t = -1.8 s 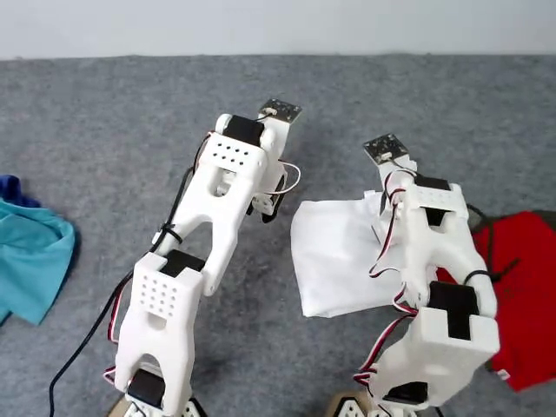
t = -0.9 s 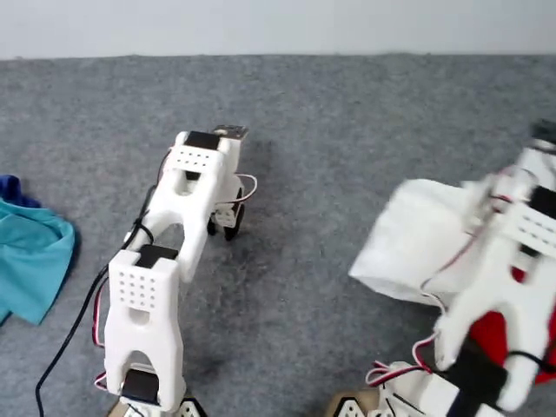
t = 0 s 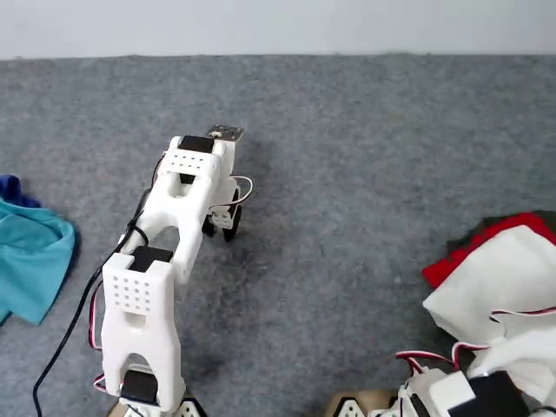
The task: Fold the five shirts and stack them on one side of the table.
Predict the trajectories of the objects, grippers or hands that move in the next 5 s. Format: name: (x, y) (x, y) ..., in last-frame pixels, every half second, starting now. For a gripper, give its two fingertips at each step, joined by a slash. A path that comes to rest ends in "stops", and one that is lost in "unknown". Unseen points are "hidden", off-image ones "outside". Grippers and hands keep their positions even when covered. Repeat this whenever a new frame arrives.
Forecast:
teal shirt: (26, 258) (26, 258) (26, 258) (26, 258) (26, 258) (26, 258) (27, 257) (42, 238) (83, 214) (133, 215) (183, 217)
left gripper: (228, 241)/(209, 235) (228, 241)/(209, 235) (228, 241)/(209, 235) (228, 241)/(209, 235) outside outside outside outside (126, 200)/(115, 198) (187, 182)/(169, 173) (248, 164)/(222, 148)
right gripper: outside outside (476, 245)/(504, 256) (494, 231)/(520, 242) (484, 245)/(510, 256) (465, 267)/(490, 278) (458, 276)/(482, 287) (458, 276)/(482, 287) (457, 277)/(481, 287) (455, 279)/(480, 289) (454, 281)/(478, 291)

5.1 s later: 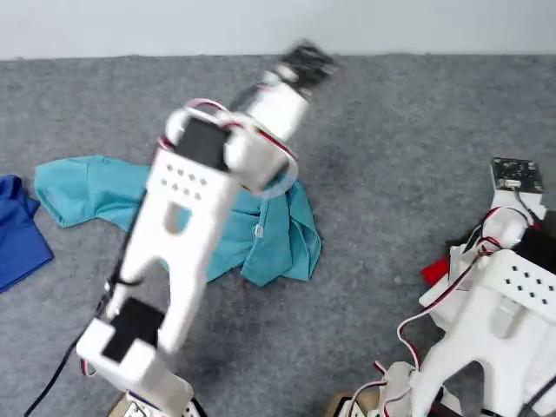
teal shirt: (193, 217) (193, 217) (193, 217) (193, 217) (193, 217) (193, 209) (213, 200) (227, 200) (229, 201) (231, 200) (235, 197)
left gripper: (261, 161)/(233, 143) (90, 193)/(60, 198) (24, 268)/(4, 279) (23, 271)/(4, 281) (23, 271)/(4, 281) (23, 271)/(4, 281) (43, 260)/(20, 266) (94, 226)/(67, 231) (122, 215)/(102, 218) (118, 216)/(107, 217) (86, 176)/(75, 181)
right gripper: (453, 281)/(478, 292) (338, 267)/(362, 258) (202, 280)/(218, 260) (160, 295)/(172, 276) (180, 284)/(187, 274) (206, 237)/(212, 231) (258, 174)/(265, 170) (288, 162)/(295, 159) (293, 171)/(301, 168) (298, 171)/(306, 168) (305, 167)/(313, 164)

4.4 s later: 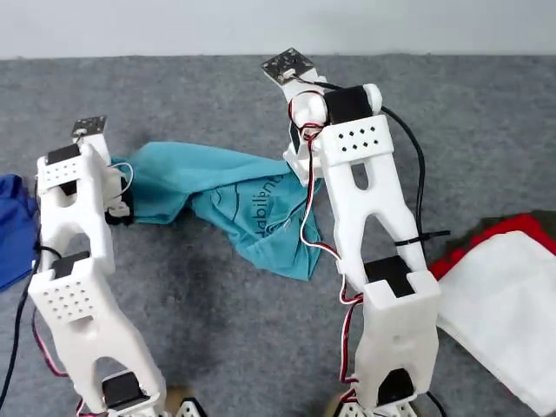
teal shirt: (232, 201) (229, 196) (259, 201) (265, 211) (265, 213) (266, 214) (262, 206) (256, 197) (252, 184) (254, 153) (256, 121)
left gripper: (127, 223)/(115, 224) (84, 185)/(77, 190) (92, 138)/(64, 144) (177, 175)/(151, 174) (198, 180)/(174, 178) (198, 186)/(187, 185) (186, 173)/(178, 173) (172, 154)/(162, 154) (160, 129)/(150, 129) (162, 77)/(153, 77) (164, 25)/(155, 25)
right gripper: (298, 171)/(306, 168) (298, 171)/(306, 168) (336, 150)/(343, 147) (343, 173)/(351, 170) (343, 180)/(351, 177) (343, 180)/(351, 177) (357, 177)/(365, 175) (374, 173)/(382, 172) (389, 159)/(397, 159) (394, 109)/(403, 108) (399, 59)/(408, 57)

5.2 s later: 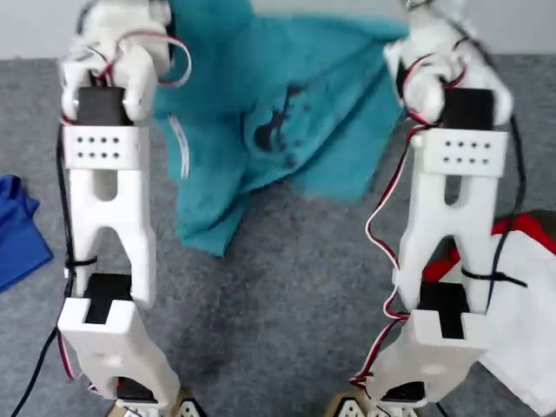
teal shirt: (256, 109) (256, 113) (256, 116) (201, 183) (201, 210) (216, 200) (230, 184) (235, 177) (228, 187) (230, 198) (232, 205)
left gripper: (165, 4)/(156, 4) outside outside outside (28, 30)/(16, 36) (63, 27)/(52, 31) (107, 23)/(98, 24) (129, 15)/(121, 15) (125, 27)/(117, 27) (138, 78)/(129, 80) (142, 100)/(133, 102)
right gripper: (401, 39)/(410, 36) (414, 56)/(425, 53) (427, 73)/(440, 70) (446, 117)/(460, 115) (420, 173)/(432, 172) (396, 151)/(406, 149) (375, 108)/(384, 107) (350, 92)/(357, 90) (313, 111)/(320, 108) (342, 121)/(350, 118) (348, 127)/(355, 124)

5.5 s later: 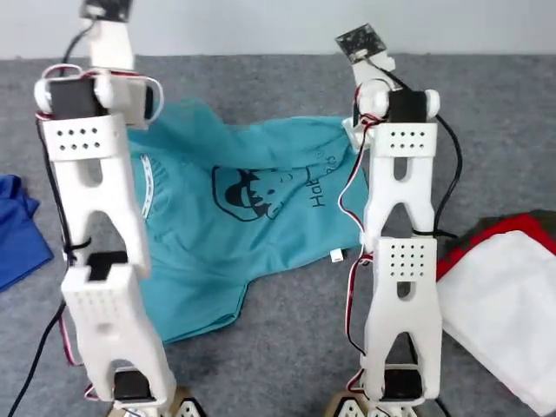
teal shirt: (233, 212) (236, 225) (239, 238) (240, 242) (239, 244) (240, 245) (241, 245) (242, 244) (244, 243) (246, 242) (249, 241)
left gripper: (145, 122)/(136, 123) (152, 175)/(144, 175) (160, 229)/(152, 228) (154, 265)/(147, 263) (154, 276)/(147, 273) (156, 282)/(142, 275) (127, 257)/(105, 248) (121, 233)/(100, 228) (145, 224)/(130, 222) (163, 217)/(154, 216) (163, 217)/(154, 216)
right gripper: (353, 132)/(361, 129) (358, 170)/(365, 168) (363, 208)/(370, 206) (363, 233)/(370, 230) (365, 245)/(372, 243) (370, 231)/(386, 228) (373, 197)/(395, 195) (369, 182)/(392, 180) (364, 181)/(387, 180) (361, 182)/(383, 181) (366, 186)/(388, 186)

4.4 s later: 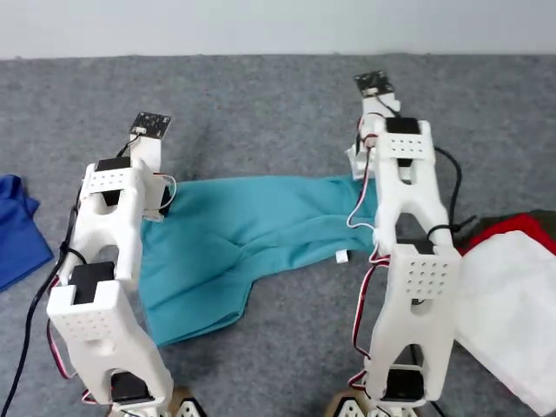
teal shirt: (245, 242) (248, 241) (251, 240) (253, 240) (253, 240) (256, 229) (258, 225) stops
right gripper: (360, 181)/(382, 180) (365, 185)/(387, 185) (370, 190)/(392, 190) (371, 194)/(391, 193) (371, 193)/(382, 193) (373, 166)/(381, 165) (384, 150)/(400, 151) (372, 181)/(395, 180) (374, 206)/(392, 204) (401, 195)/(410, 196) (368, 174)/(387, 172)

